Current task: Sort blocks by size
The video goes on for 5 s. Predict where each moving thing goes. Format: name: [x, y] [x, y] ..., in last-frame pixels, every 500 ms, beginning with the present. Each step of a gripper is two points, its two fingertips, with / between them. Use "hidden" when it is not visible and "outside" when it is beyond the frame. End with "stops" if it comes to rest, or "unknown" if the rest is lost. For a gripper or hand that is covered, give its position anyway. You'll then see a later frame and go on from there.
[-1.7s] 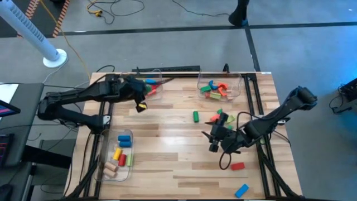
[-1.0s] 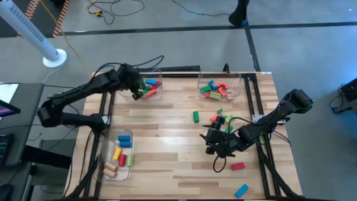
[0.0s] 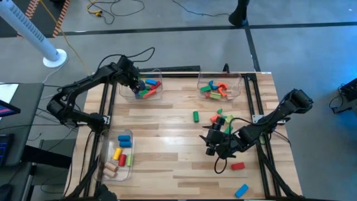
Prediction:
robot's left gripper: [136, 83]/[138, 85] [135, 82]/[138, 84] [135, 82]/[137, 84] [134, 81]/[138, 84] [138, 79]/[142, 83] [149, 93]/[151, 99] [160, 114]/[159, 122] [162, 123]/[161, 130] stops
robot's right gripper: [200, 136]/[203, 127] [199, 136]/[202, 127] [199, 136]/[202, 127] [199, 136]/[202, 127] [199, 136]/[203, 127] [200, 135]/[203, 126] [204, 126]/[209, 119] [215, 129]/[220, 122] [224, 119]/[230, 114] [217, 122]/[220, 114] [217, 119]/[218, 111]

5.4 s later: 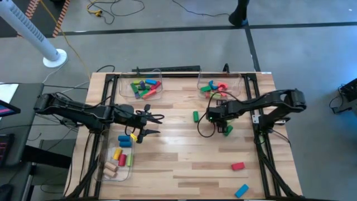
orange cylinder block: hidden hidden hidden hidden hidden hidden [178, 131] [173, 129] [168, 127] stops
robot's left gripper: [162, 124]/[160, 132] [162, 124]/[160, 132] [162, 124]/[160, 132] [162, 124]/[160, 132] [161, 125]/[160, 133] [163, 124]/[161, 132] [163, 117]/[163, 125] [164, 123]/[162, 131] [171, 124]/[169, 133] [171, 123]/[170, 132] [172, 125]/[171, 130]
robot's right gripper: [219, 121]/[218, 113] [219, 121]/[219, 116] [217, 123]/[218, 117] [217, 128]/[217, 122] [211, 131]/[211, 125] [186, 136]/[185, 129] [179, 136]/[179, 129] [170, 131]/[169, 124] stops

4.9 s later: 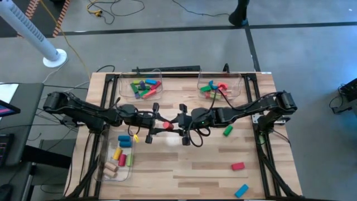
orange cylinder block: [168, 126] [158, 127] [140, 130] [126, 137] [125, 144] [124, 147] [123, 146] [124, 150] [126, 156] stops
yellow cylinder block: [117, 154] [117, 154] [117, 154] [117, 154] [117, 155] [116, 158] [116, 158] [114, 159] [112, 159] [113, 158] [114, 156]
robot's left gripper: [172, 125]/[171, 130] [167, 125]/[165, 131] [144, 128]/[143, 133] [128, 138]/[127, 142] [124, 146]/[123, 150] [122, 147]/[122, 152] [122, 147]/[122, 152] [122, 146]/[122, 152] [126, 144]/[125, 153] [141, 135]/[137, 146] [148, 139]/[144, 150]
robot's right gripper: [168, 130]/[167, 122] [170, 132]/[169, 120] [175, 133]/[175, 122] [179, 136]/[178, 125] [184, 140]/[184, 129] [192, 147]/[191, 136] [193, 145]/[193, 135] [195, 145]/[195, 134] [200, 140]/[201, 129] [213, 128]/[216, 118] [220, 128]/[224, 118]

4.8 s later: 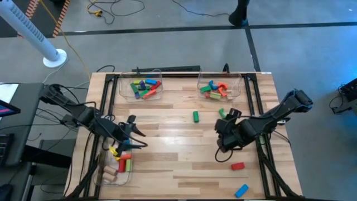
robot's left gripper: [145, 137]/[141, 148] [153, 140]/[149, 150] [164, 140]/[161, 150] [172, 139]/[169, 149] [174, 141]/[171, 151] stops
robot's right gripper: [219, 128]/[223, 118] [221, 129]/[226, 119] [222, 144]/[226, 134] [227, 159]/[230, 149] [233, 163]/[236, 152] [234, 164]/[238, 154] [235, 165]/[239, 155] [240, 167]/[243, 157] stops

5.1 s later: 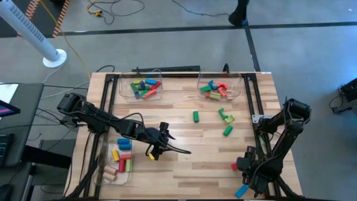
red arch block: [238, 166] hidden [238, 166] [238, 166] [238, 165] [226, 163] [211, 158] [194, 152] [184, 148] [182, 147] [180, 147]
robot's left gripper: [175, 140]/[172, 150] [175, 140]/[172, 150] [175, 141]/[172, 150] [175, 141]/[172, 150] [175, 141]/[172, 150] [177, 141]/[174, 150] [182, 141]/[178, 151] [182, 142]/[177, 151] [182, 144]/[177, 151] [182, 145]/[178, 151] [181, 147]/[178, 150]
robot's right gripper: [242, 169]/[243, 158] [236, 169]/[236, 158] [240, 170]/[240, 160] [238, 169]/[239, 159] [240, 169]/[241, 162] [231, 168]/[232, 162] [205, 160]/[205, 154] [191, 154]/[191, 148] [186, 153]/[186, 147] [183, 151]/[183, 145] [183, 151]/[183, 146]

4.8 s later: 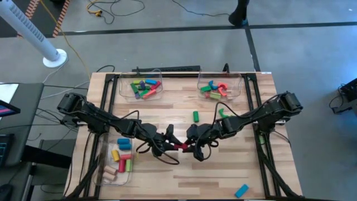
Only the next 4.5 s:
red arch block: [181, 146] [180, 149] [184, 141] [187, 120] [187, 112] [187, 111] [187, 111] [189, 108] [194, 104] [198, 100]
robot's left gripper: [181, 146]/[178, 150] [181, 148]/[178, 151] [183, 143]/[181, 147] [188, 118]/[186, 123] [187, 110]/[185, 115] [187, 109]/[185, 114] [187, 108]/[185, 114] [187, 108]/[185, 114] [187, 107]/[184, 115] [180, 104]/[177, 113]
robot's right gripper: [183, 151]/[183, 145] [183, 153]/[183, 146] [194, 147]/[194, 138] [202, 128]/[205, 118] [194, 115]/[198, 105] [189, 119]/[192, 107] [188, 117]/[191, 106] [188, 115]/[190, 108] [189, 114]/[191, 107] [195, 109]/[198, 103]

